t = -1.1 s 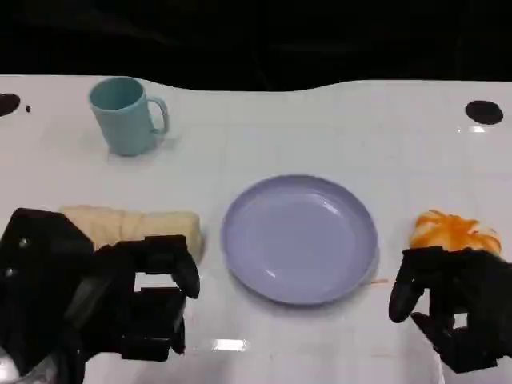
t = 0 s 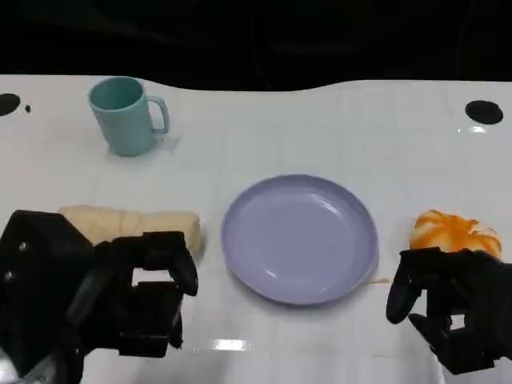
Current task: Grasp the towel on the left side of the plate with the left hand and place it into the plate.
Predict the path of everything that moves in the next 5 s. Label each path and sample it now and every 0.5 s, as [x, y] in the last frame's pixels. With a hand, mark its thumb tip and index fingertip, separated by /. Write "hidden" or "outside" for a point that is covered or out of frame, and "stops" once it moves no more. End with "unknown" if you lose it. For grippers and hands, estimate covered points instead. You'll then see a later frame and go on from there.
rolled beige towel: [126, 235] [126, 235] [126, 235] [123, 237] [118, 240] [121, 238] [153, 219] [186, 199] [232, 203] [275, 226] [290, 232]
left black robot hand: [178, 346]/[193, 294] [174, 312]/[190, 242] [170, 278]/[187, 191] [173, 266]/[175, 194] [179, 260]/[160, 211] [187, 253]/[154, 221] [203, 240]/[182, 200] [219, 227]/[210, 179] [263, 236]/[257, 181] [316, 253]/[300, 202] [329, 261]/[316, 188]
right black robot hand: [410, 315]/[393, 322] [405, 312]/[388, 319] [399, 309]/[383, 316] [399, 309]/[382, 316] [399, 309]/[382, 316] [399, 310]/[382, 317] [398, 311]/[381, 319] stops

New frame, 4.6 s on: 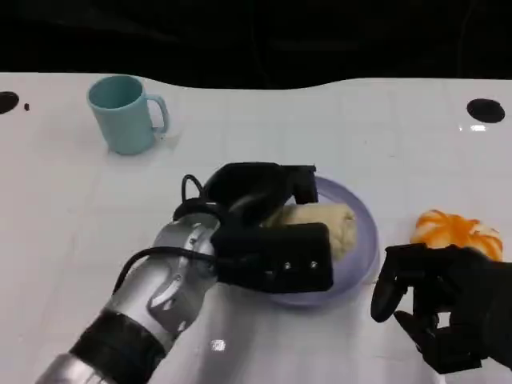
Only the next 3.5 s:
rolled beige towel: [284, 230] [291, 232] [296, 233] stops
left black robot hand: [326, 256]/[309, 206] [330, 262]/[317, 184] [312, 256]/[319, 168] [263, 247]/[297, 189] [208, 286]/[240, 238] [172, 332]/[192, 275] [171, 342]/[188, 283] [173, 342]/[191, 284]
right black robot hand: [395, 312]/[377, 320] [396, 313]/[378, 320] [395, 312]/[378, 320] [393, 310]/[376, 319] [395, 309]/[378, 317] [401, 308]/[384, 315] [408, 307]/[391, 315] [410, 306]/[394, 314]

